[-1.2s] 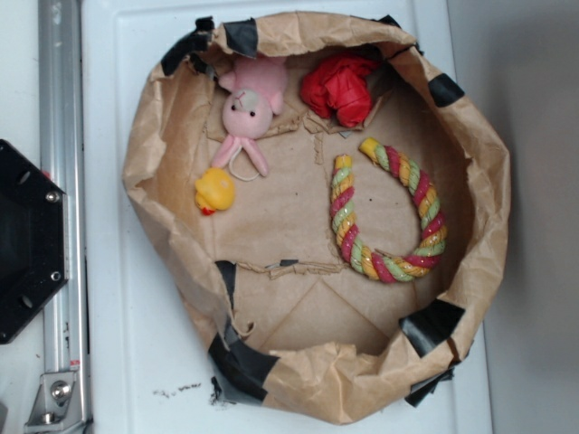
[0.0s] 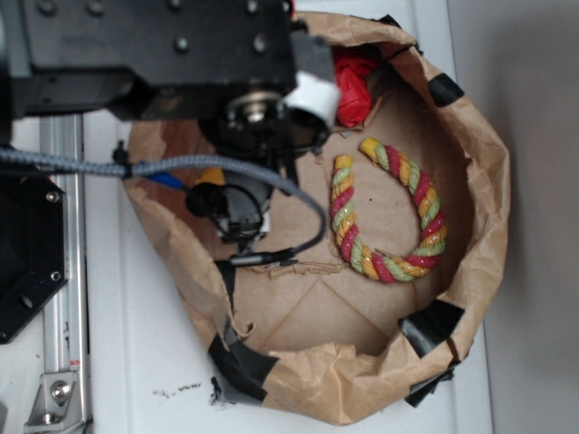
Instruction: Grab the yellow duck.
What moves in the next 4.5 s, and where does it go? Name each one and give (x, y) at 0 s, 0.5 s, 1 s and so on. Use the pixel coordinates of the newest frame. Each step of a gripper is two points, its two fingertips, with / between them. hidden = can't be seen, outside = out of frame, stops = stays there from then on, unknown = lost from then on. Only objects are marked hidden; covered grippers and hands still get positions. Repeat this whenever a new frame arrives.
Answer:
yellow rubber duck: (214, 191) (214, 190) (214, 190) (214, 193) (215, 198) (215, 202) (201, 199) stops
black robot gripper: (242, 217)/(253, 136) (236, 215)/(248, 139) (229, 213)/(242, 143) (227, 213)/(240, 147) (229, 215)/(240, 150) (230, 217)/(240, 153) (210, 226)/(222, 167) (208, 222)/(219, 176) (206, 220)/(217, 182) (206, 221)/(216, 185)

